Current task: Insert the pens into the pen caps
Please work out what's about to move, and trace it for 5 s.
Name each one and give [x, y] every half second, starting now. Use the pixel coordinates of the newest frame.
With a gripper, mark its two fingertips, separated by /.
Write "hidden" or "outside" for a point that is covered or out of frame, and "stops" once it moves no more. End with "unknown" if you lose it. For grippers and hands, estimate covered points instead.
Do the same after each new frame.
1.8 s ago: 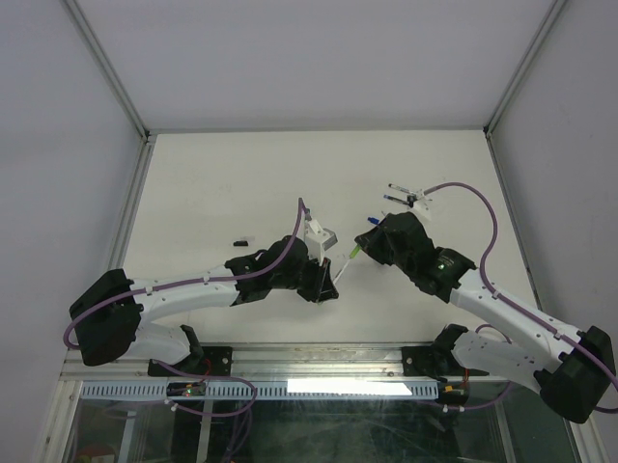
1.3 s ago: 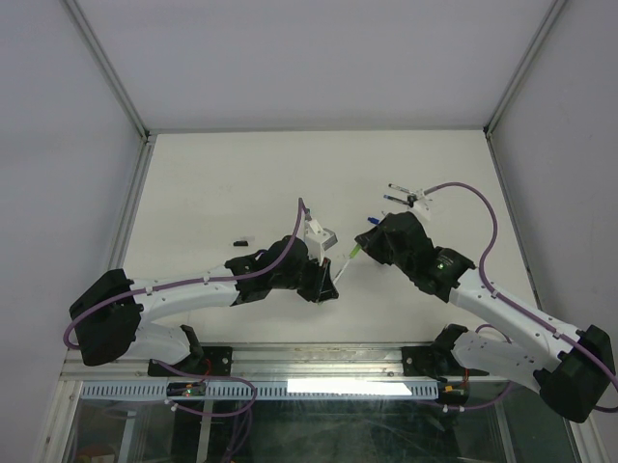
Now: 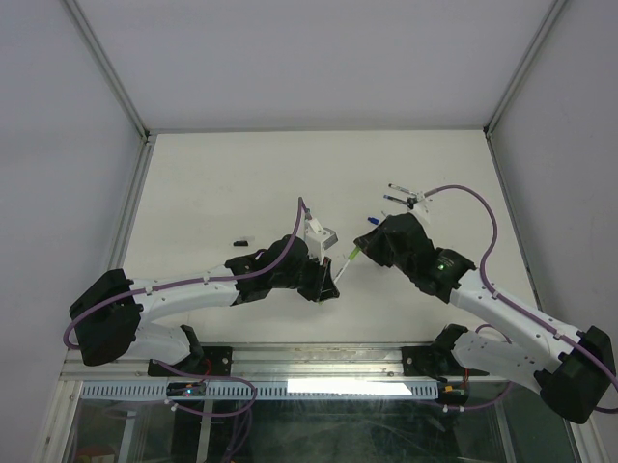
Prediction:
white pen with lime green cap: [344, 267] [342, 268] [339, 268] [338, 262] [337, 259] [336, 259] [335, 258] [333, 257] [330, 256] [315, 272] [303, 284]
robot's left gripper: [337, 292]/[339, 294] [337, 292]/[339, 293] [337, 288]/[339, 289] [338, 277]/[340, 278] [337, 278]/[339, 280] [336, 277]/[338, 278] [335, 275]/[337, 277] [335, 275]/[337, 277] [331, 270]/[333, 272] [317, 278]/[320, 280] [297, 299]/[300, 302]
robot's right gripper: [358, 241]/[360, 242] [352, 247]/[354, 248] [346, 248]/[352, 251] [349, 224]/[362, 230] [337, 223]/[345, 227] [337, 225]/[343, 227] [336, 227]/[344, 230] [339, 230]/[342, 231] [335, 229]/[336, 229] [325, 243]/[325, 243] [310, 266]/[311, 266]

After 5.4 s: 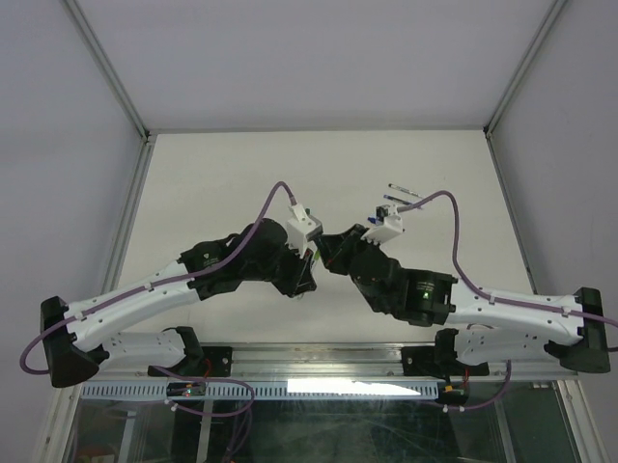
white pen with lime green cap: [309, 271] [321, 252] [316, 231] [300, 239] [290, 227] [288, 229] [289, 231] [291, 230] [294, 229] [292, 228] [289, 228]
robot's left gripper: [313, 280]/[316, 282] [331, 259]/[333, 262] [326, 243]/[329, 245] [300, 252]/[303, 252] [290, 238]/[293, 238] [288, 241]/[291, 241] [288, 241]/[292, 241] [290, 241]/[293, 241] [295, 238]/[299, 238] [286, 228]/[294, 228] [261, 225]/[273, 226]
robot's right gripper: [316, 240]/[317, 240] [322, 217]/[325, 217] [353, 232]/[364, 229] [353, 261]/[370, 259] [365, 264]/[381, 266] [362, 274]/[377, 275] [358, 274]/[373, 275] [358, 274]/[373, 275] [359, 274]/[374, 276] [358, 256]/[375, 258] [365, 239]/[384, 240]

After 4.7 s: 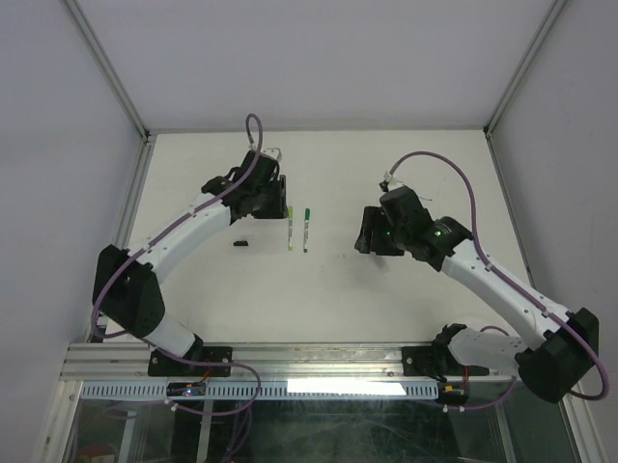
highlighter with orange cap: [375, 254] [375, 254] [375, 254] [377, 255] [352, 241] [337, 230] [335, 225] stops
robot's left gripper: [277, 214]/[286, 214] [257, 231]/[269, 233] [253, 236]/[265, 238] [252, 236]/[264, 237] stops
robot's right gripper: [358, 245]/[376, 246] [371, 233]/[389, 234] [369, 231]/[388, 230] [366, 252]/[382, 249] [350, 245]/[356, 244] [330, 222]/[341, 221] [356, 190]/[372, 188] [399, 172]/[413, 170] [398, 186]/[410, 183] [402, 189]/[412, 185] [409, 191]/[414, 190]

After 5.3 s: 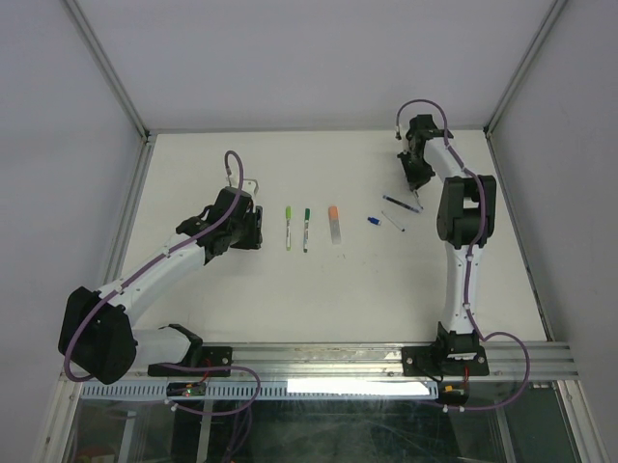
white pen with black tip: [413, 189] [431, 200] [430, 204] [430, 206] [427, 224] [424, 242] [424, 244] [400, 245] [366, 266] [336, 285] [317, 290]
robot's left gripper: [249, 238]/[260, 239] [250, 239]/[261, 239] [251, 239]/[261, 240] [251, 240]/[262, 241] [252, 240]/[263, 241] [253, 241]/[263, 242] [253, 241]/[263, 242] [253, 241]/[263, 242] [250, 234]/[261, 235] [242, 227]/[253, 227] [234, 228]/[245, 227]
robot's right gripper: [415, 189]/[417, 189] [432, 200]/[434, 200] [429, 205]/[433, 204] [430, 205]/[432, 205] [426, 226]/[428, 226] [422, 243]/[428, 244] [425, 244]/[427, 244] [402, 243]/[403, 243] [357, 264]/[359, 263] [336, 282]/[338, 281] [315, 291]/[319, 283]

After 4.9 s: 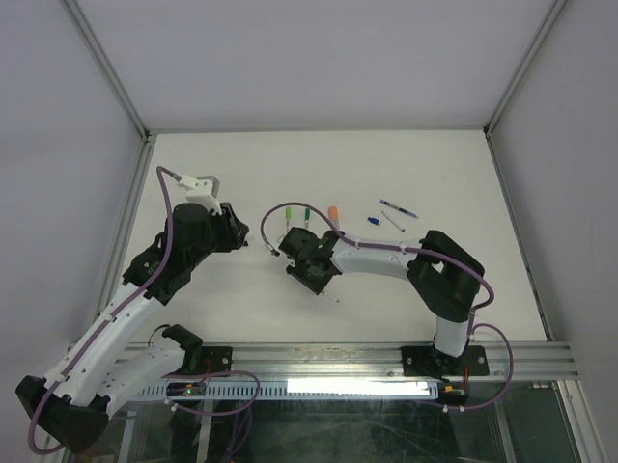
robot's left gripper: [236, 227]/[246, 227] [234, 231]/[245, 230] [239, 233]/[250, 233] [201, 201]/[214, 199] [186, 207]/[201, 204] [186, 207]/[201, 204] [186, 209]/[201, 206] stops
robot's right gripper: [315, 289]/[320, 283] [317, 296]/[321, 288] [322, 300]/[327, 291] [277, 261]/[284, 249] [236, 247]/[242, 234] [225, 243]/[230, 231] [234, 247]/[238, 237] [248, 244]/[250, 238] [260, 246]/[262, 242] [260, 249]/[264, 242] [256, 244]/[257, 241]

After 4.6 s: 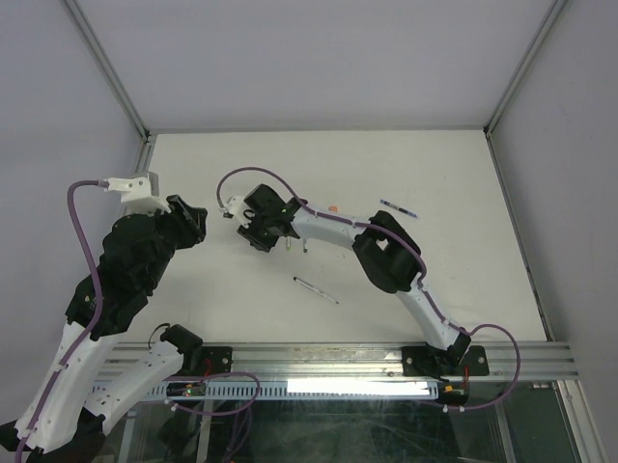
robot's right gripper: [258, 248]/[261, 242] [259, 245]/[260, 243] [299, 273]/[300, 271] [323, 285]/[328, 278] [265, 236]/[277, 229] [251, 237]/[266, 222] [251, 235]/[263, 220] [254, 239]/[265, 225] [254, 236]/[263, 224] [255, 235]/[262, 226] [258, 239]/[264, 231]

